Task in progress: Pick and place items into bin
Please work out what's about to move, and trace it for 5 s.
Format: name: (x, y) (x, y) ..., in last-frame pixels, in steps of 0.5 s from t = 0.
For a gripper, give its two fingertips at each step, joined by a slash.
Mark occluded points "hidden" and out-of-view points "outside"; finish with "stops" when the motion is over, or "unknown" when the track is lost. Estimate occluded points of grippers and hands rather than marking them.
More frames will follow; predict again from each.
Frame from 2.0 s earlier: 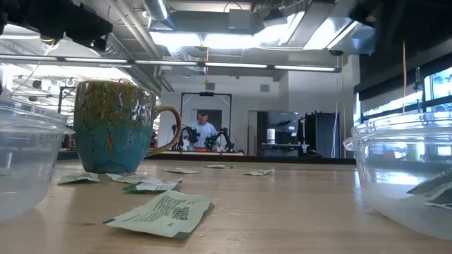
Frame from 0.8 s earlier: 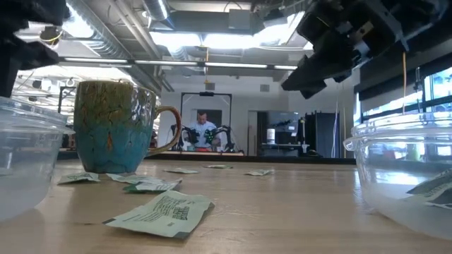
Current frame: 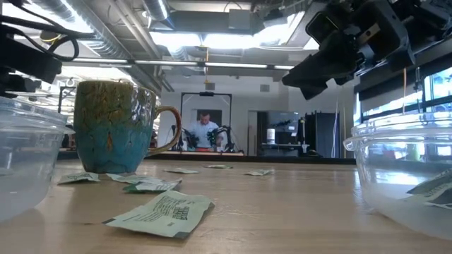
green sweetener packet: hidden hidden hidden hidden hidden (62, 25) (110, 19) (170, 11) (220, 3) (227, 1) hidden
robot's left gripper: outside outside outside outside outside (13, 63)/(13, 63) outside outside outside outside outside
robot's right gripper: (290, 72)/(283, 79) (290, 72)/(283, 79) (290, 73)/(283, 79) (290, 72)/(283, 79) (290, 73)/(283, 79) (289, 70)/(282, 76) (303, 6)/(290, 13) outside outside outside outside

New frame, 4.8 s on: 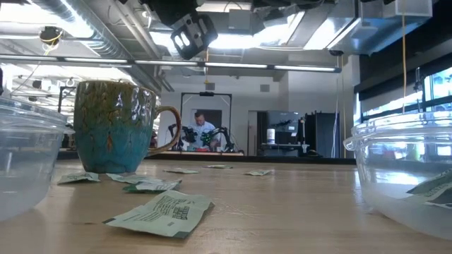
green sweetener packet: hidden hidden hidden hidden (434, 132) (416, 150) (412, 153) stops
robot's left gripper: outside (191, 18)/(181, 2) (187, 8)/outside (184, 9)/outside outside (55, 23)/(41, 11) outside outside outside outside (124, 2)/(123, 1)
robot's right gripper: outside outside (420, 63)/(420, 64) outside outside outside/(412, 96) (334, 28)/(316, 49) (316, 40)/(302, 57) (316, 40)/(302, 57) (317, 38)/(302, 55) outside

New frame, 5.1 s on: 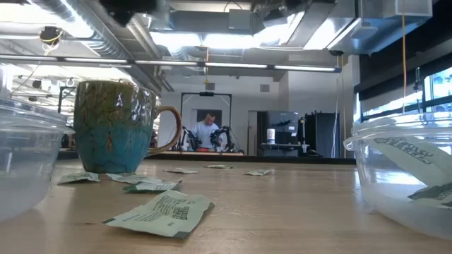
green sweetener packet: (412, 153) (412, 153) (412, 153) (412, 153) (412, 153) (412, 153) (411, 154) (410, 154) (410, 155) (411, 152) (423, 143)
green sweetener packet: hidden (225, 3) hidden hidden hidden (404, 47) (422, 99) (440, 152) (449, 176) hidden hidden
robot's left gripper: (152, 7)/(152, 7) (223, 20)/(223, 20) (236, 3)/(236, 3) (237, 1)/(237, 1) (226, 17)/(229, 15) (202, 21)/(203, 16) (201, 21)/(202, 17) (201, 21)/(202, 17) (200, 25)/(200, 21) stops
robot's right gripper: outside outside outside outside outside (384, 23)/(381, 26) outside outside (372, 64)/(348, 82) (401, 121)/(376, 132) outside/(414, 112)

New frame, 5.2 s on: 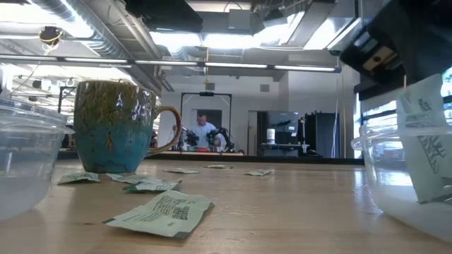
green sweetener packet: (431, 138) (432, 195) stops
green sweetener packet: (259, 173) (259, 173) (259, 173) (259, 173) (259, 173) (261, 174) (270, 170) (275, 167) hidden hidden hidden
robot's left gripper: (198, 28)/(198, 24) (196, 31)/(196, 27) (170, 32)/(168, 25) (116, 43)/(108, 34) (81, 39)/(69, 26) (71, 37)/(57, 22) (71, 37)/(57, 23) (47, 66)/(39, 59) (1, 118)/outside outside outside
robot's right gripper: outside/(416, 81) outside outside/(422, 63) (319, 58)/(307, 67) (261, 130)/(260, 130) (265, 170)/(265, 168) (268, 175)/(268, 175) (279, 130)/(279, 130) (394, 49)/(393, 50) outside outside

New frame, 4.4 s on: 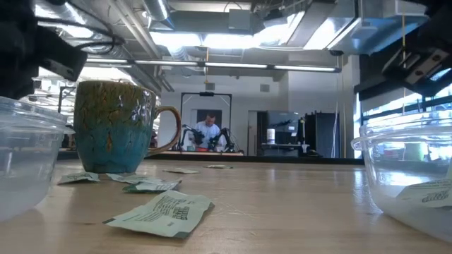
green sweetener packet: (432, 195) (432, 195) (432, 195) (432, 195) (432, 195) (428, 190) (425, 183) stops
green sweetener packet: hidden hidden hidden (451, 95) hidden hidden (438, 168) (439, 173) stops
robot's right gripper: outside outside outside outside outside outside outside outside outside (426, 72)/(397, 77) (348, 21)/(331, 28)

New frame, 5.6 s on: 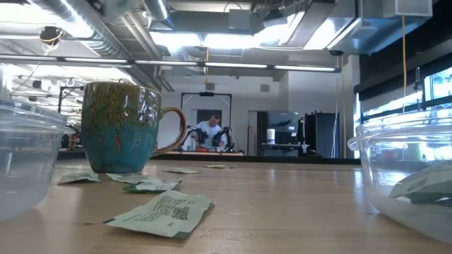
green sweetener packet: (117, 7) (189, 5) (210, 3) (207, 4) (215, 5) (231, 8) (241, 13) (443, 69) (443, 87) (444, 120) (440, 149)
robot's left gripper: outside (193, 9)/(193, 9) (215, 9)/(215, 9) (218, 3)/(218, 3) outside (216, 7)/(217, 6) (198, 42)/(200, 43) (197, 46)/(198, 45) (198, 46)/(199, 45) (197, 47)/(198, 47) (169, 10)/(167, 5)
robot's right gripper: outside outside/(227, 4) (227, 14)/(232, 23) (223, 1)/(228, 12) (223, 10)/(227, 18) (226, 20)/(227, 21) (291, 15)/(290, 17) outside outside outside (414, 25)/(390, 57)

